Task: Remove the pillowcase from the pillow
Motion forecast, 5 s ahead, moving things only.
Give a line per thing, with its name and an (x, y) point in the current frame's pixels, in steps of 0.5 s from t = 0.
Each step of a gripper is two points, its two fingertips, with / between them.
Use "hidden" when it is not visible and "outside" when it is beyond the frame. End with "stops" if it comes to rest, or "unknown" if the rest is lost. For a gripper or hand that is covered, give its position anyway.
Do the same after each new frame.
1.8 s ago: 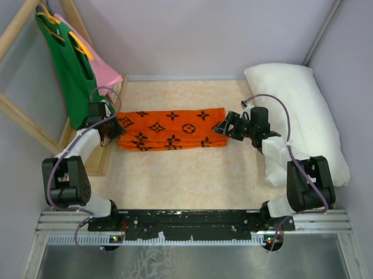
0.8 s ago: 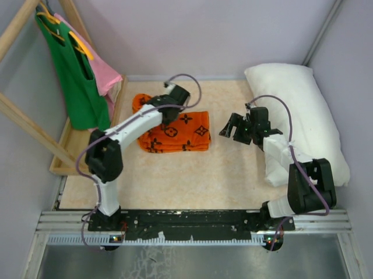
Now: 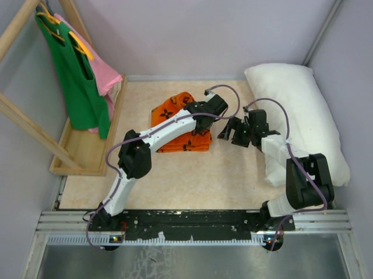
orange patterned pillowcase: (181, 125) (184, 127) (183, 129) stops
robot's left gripper: (188, 121)/(188, 121) (195, 127)/(195, 127) (200, 129)/(217, 137) (174, 123)/(177, 124) (176, 130)/(177, 130) (174, 127)/(181, 128) (166, 111)/(166, 111) (159, 112)/(165, 110) (172, 118)/(174, 118) (174, 129)/(175, 129) (171, 144)/(172, 144)
robot's right gripper: (218, 137)/(231, 141) (218, 138)/(231, 143) (218, 140)/(232, 145) (206, 114)/(207, 114) (191, 115)/(191, 115) (196, 118)/(196, 119) (195, 106)/(195, 106) (201, 120)/(202, 120) (188, 117)/(188, 117) (195, 131)/(195, 131) (197, 143)/(197, 143)

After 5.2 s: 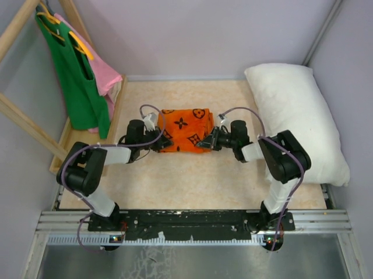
orange patterned pillowcase: (186, 131) (186, 131) (189, 128) (197, 122) (219, 117) (239, 121) stops
robot's left gripper: (172, 143)/(173, 143) (176, 150)/(176, 150) (171, 158)/(171, 158) (178, 127)/(178, 127) (204, 113)/(204, 113) (218, 120)/(218, 120) (181, 113)/(182, 113) (178, 129)/(179, 129) (173, 132)/(175, 132) (157, 125)/(162, 124) (120, 108)/(137, 107)
robot's right gripper: (197, 144)/(197, 144) (202, 98)/(202, 99) (203, 105)/(204, 105) (221, 122)/(222, 122) (259, 88)/(264, 91) (245, 94)/(247, 95) (247, 133)/(247, 133) (250, 112)/(250, 112) (253, 135)/(253, 135) (238, 115)/(241, 116) (223, 109)/(241, 109)

